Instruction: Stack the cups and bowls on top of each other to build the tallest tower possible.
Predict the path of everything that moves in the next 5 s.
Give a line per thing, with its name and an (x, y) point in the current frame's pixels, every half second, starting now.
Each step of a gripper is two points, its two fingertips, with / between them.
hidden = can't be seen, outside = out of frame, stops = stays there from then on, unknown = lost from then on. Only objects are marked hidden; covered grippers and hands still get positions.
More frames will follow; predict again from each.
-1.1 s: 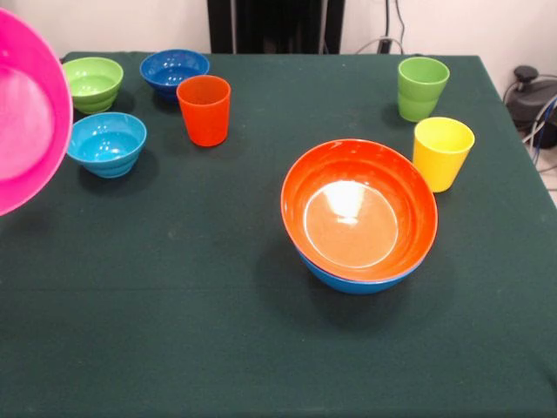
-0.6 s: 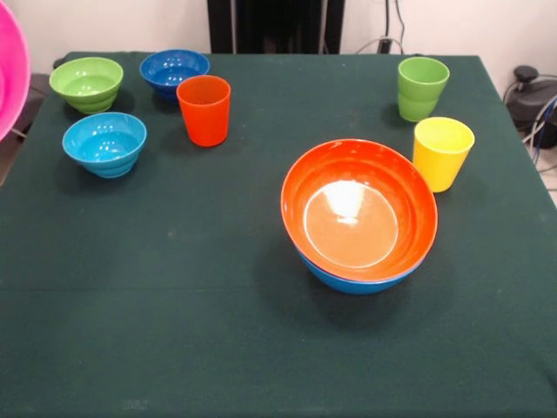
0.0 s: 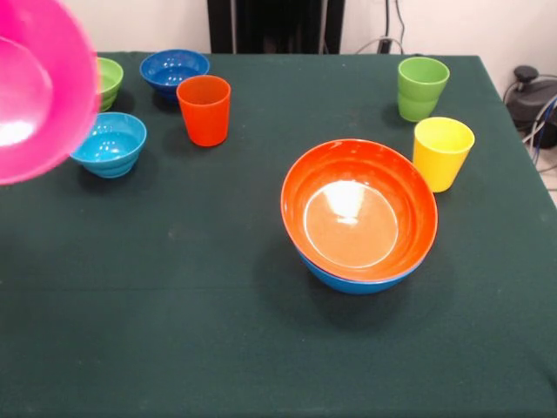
large pink bowl: (13, 80) (121, 103) (207, 120) (216, 126) (225, 125) (267, 159) (277, 180) (270, 187) (272, 166) (311, 112) (360, 103)
blue cup: hidden (2, 24) (77, 47) (97, 45) (113, 39) (164, 76) (179, 97) (173, 103) (177, 82) (211, 19) (258, 4)
gripper: outside (33, 72)/(33, 72) (124, 78)/(124, 78) (139, 79)/(139, 79) (151, 75)/(151, 75) (196, 109)/(196, 109) (213, 133)/(213, 133) (203, 137)/(203, 137) (206, 119)/(206, 119) (240, 63)/(240, 63) (288, 41)/(288, 41)

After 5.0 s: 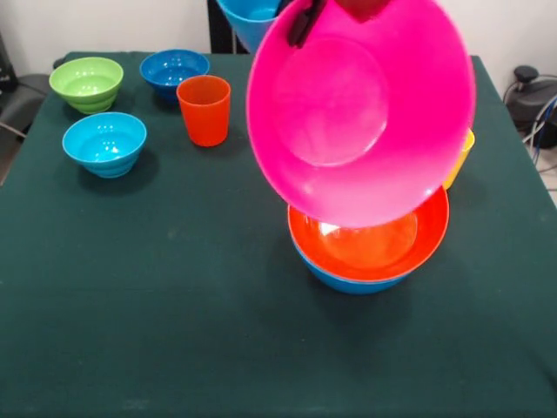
large pink bowl: (360, 103) (393, 152) (393, 191) (384, 204) (382, 203) (380, 203) (418, 197) (462, 208) (472, 219) (447, 199) (430, 186)
blue cup: (258, 4) (298, 42) (305, 84) (301, 102) (299, 101) (299, 98) (341, 92) (377, 104) (367, 118) (337, 105) (321, 98)
gripper: (282, 40)/(282, 40) (317, 72)/(317, 72) (327, 125)/(327, 125) (322, 144)/(322, 144) (319, 142)/(319, 142) (317, 143)/(317, 143) (342, 135)/(342, 135) (391, 134)/(391, 134) (394, 159)/(394, 159) (365, 133)/(365, 133) (339, 132)/(339, 132)

